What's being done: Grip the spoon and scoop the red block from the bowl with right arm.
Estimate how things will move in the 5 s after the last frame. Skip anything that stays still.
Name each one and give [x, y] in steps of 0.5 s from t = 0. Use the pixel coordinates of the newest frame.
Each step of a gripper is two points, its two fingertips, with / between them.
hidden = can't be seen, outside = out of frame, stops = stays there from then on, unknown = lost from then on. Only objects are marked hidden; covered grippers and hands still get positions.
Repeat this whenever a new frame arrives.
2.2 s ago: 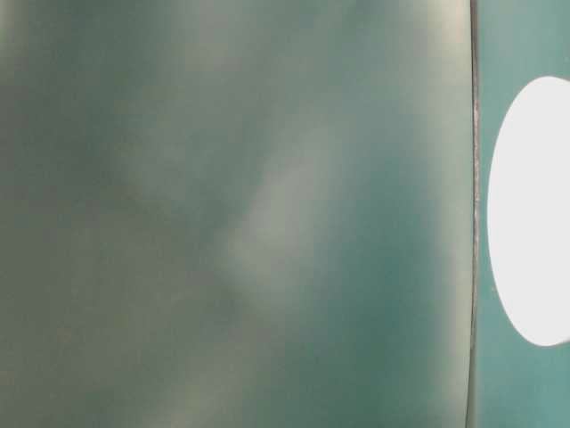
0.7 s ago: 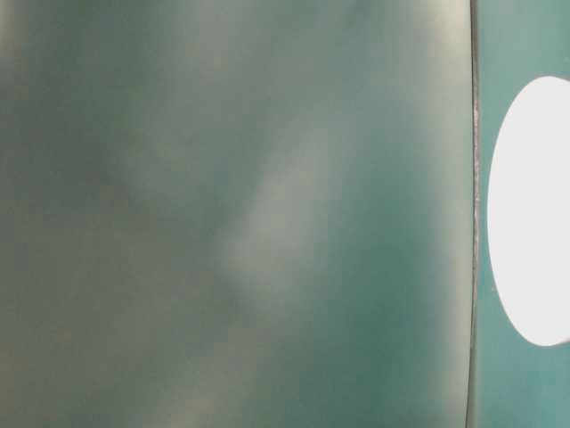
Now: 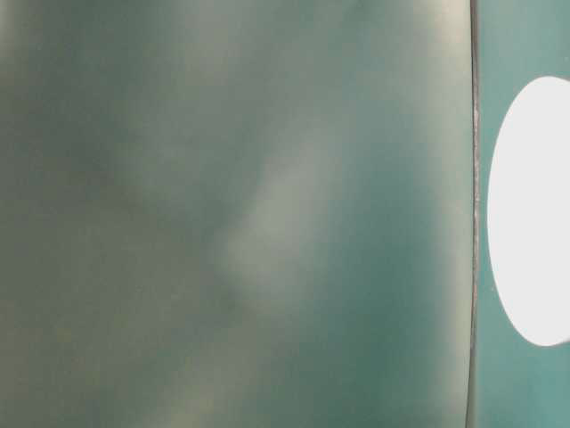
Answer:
red plastic spoon: hidden hidden hidden hidden hidden [529, 52] [458, 83] [405, 111] [444, 122] [491, 125] [522, 126]
black robot gripper: outside outside outside outside outside outside outside [344, 57]/[350, 50] [380, 84]/[384, 77] [424, 100]/[427, 94] [457, 102]/[460, 98]

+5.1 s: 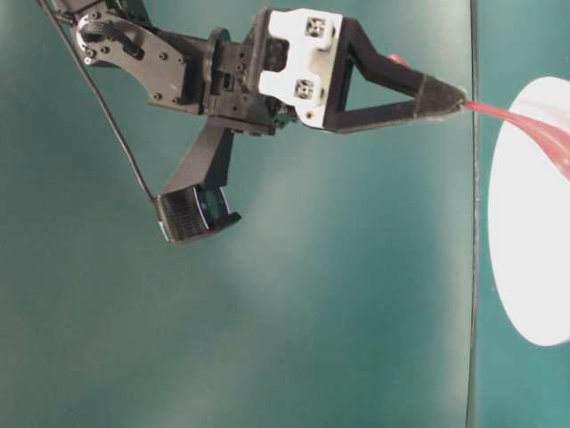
red plastic spoon: [527, 127] [547, 139] [534, 178] [521, 218] [498, 224] [500, 201] [472, 197] [450, 187] [413, 180] [314, 182] [298, 176]
small red-orange block: hidden hidden hidden [564, 300] [539, 303] [537, 284] [492, 275] [457, 256] [416, 253] [312, 256] [296, 249]
black robot gripper: [463, 103]/[466, 99] [487, 119]/[490, 115] [477, 156]/[480, 151] [467, 192]/[470, 188] [442, 195]/[446, 190] [444, 168]/[447, 164] [423, 154]/[428, 149] [409, 132]/[416, 127] [378, 127]/[387, 121] [280, 124]/[292, 119] [261, 117]/[273, 111]

